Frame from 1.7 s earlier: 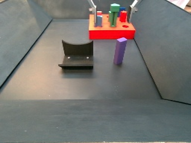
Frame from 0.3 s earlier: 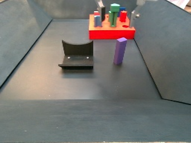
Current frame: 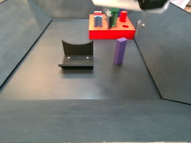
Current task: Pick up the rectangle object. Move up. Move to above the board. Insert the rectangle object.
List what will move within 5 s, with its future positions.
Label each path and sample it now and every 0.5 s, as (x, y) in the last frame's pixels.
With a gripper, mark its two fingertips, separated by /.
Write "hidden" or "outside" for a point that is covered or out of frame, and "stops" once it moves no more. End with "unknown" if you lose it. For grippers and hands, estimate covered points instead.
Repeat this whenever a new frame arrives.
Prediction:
purple rectangular block: (120, 51) (120, 51) (120, 51) (121, 51) (121, 52) (121, 52) (121, 51) (122, 46) (123, 31) (124, 17) (124, 6)
gripper: (112, 30)/(136, 35) (122, 40)/(144, 46) (117, 40)/(138, 47) (115, 40)/(135, 48) (119, 43)/(127, 46) (118, 42)/(127, 46) (119, 43)/(127, 47) (120, 36)/(129, 40) (121, 25)/(130, 29) (122, 4)/(132, 7) outside

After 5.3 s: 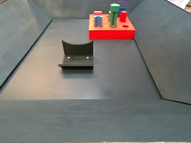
purple rectangular block: (125, 1) hidden hidden hidden hidden hidden hidden hidden (99, 1) (98, 1) (95, 1)

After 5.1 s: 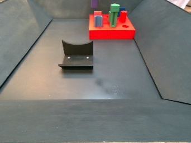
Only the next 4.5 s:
purple rectangular block: (94, 1) (94, 2) (94, 3) (94, 3) (95, 4) (96, 4) (97, 6) (97, 7) (97, 7) (97, 9)
gripper: outside outside outside outside outside outside outside outside/(98, 2) stops

